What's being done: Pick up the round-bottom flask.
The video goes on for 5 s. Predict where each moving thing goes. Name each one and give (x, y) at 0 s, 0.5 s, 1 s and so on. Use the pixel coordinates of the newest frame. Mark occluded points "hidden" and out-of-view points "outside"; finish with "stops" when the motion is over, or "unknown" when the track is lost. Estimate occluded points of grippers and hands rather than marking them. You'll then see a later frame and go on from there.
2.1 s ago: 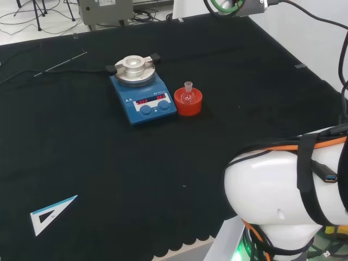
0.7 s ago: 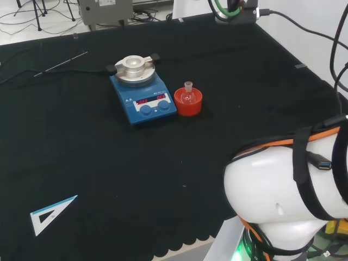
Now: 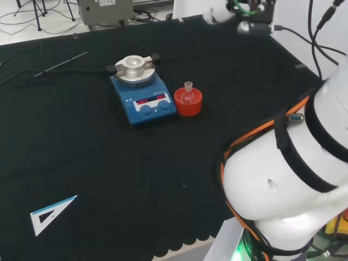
robot's hand: (212, 4) (254, 11) (258, 14) (211, 34) (200, 44) (203, 52) (207, 65) (206, 72) (199, 80) (190, 83) (186, 81)

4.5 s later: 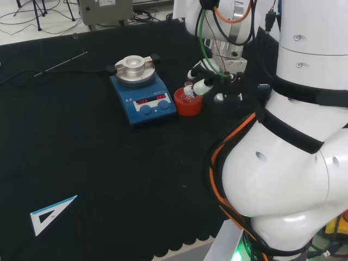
robot's hand: (190, 83) (186, 81) (184, 84) (184, 85) (186, 86) (197, 82) (194, 88) (188, 85) stops

